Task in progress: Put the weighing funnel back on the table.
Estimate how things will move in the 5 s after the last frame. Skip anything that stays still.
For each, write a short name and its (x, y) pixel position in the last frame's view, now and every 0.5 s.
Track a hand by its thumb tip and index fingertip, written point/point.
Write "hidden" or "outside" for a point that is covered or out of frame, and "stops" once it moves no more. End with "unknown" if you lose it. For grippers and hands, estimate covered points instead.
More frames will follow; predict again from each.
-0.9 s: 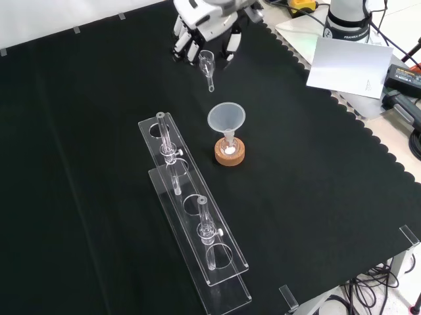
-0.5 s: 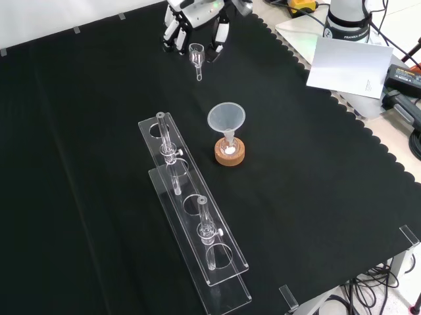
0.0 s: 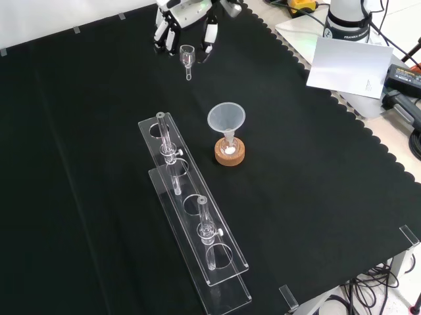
glass weighing funnel: (187, 59) (176, 62) (164, 81) (155, 100) (154, 109) (154, 119) (154, 128) (156, 133) stops
five-fingered robot hand: (202, 62)/(172, 54) (190, 65)/(161, 57) (179, 83)/(149, 79) (170, 101)/(141, 98) (169, 109)/(140, 108) (168, 117)/(139, 118) (168, 124)/(139, 127) (169, 128)/(141, 131) (171, 128)/(139, 131) (173, 127)/(137, 131) (175, 126)/(135, 131)

